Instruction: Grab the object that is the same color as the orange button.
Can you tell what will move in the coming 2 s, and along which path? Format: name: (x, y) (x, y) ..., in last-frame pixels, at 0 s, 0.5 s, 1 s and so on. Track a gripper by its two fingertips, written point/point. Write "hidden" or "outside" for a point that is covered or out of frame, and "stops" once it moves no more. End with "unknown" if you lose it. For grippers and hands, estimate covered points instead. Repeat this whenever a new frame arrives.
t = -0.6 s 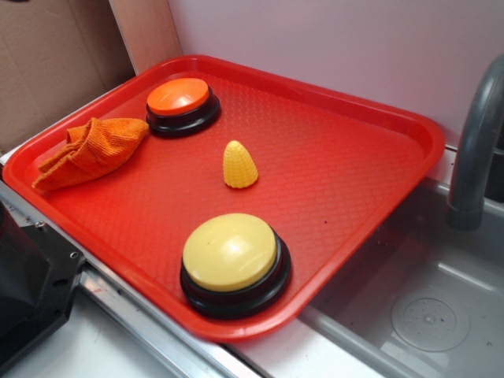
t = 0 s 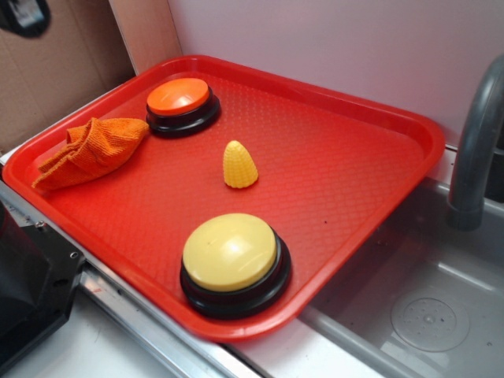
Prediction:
orange cloth: (92, 152) (92, 152) (92, 152) (87, 156) (70, 149)
robot's right gripper: outside/(34, 30) (8, 70)/(45, 80) (90, 135)/(114, 152) (113, 160)/(132, 171) (85, 129)/(95, 137)

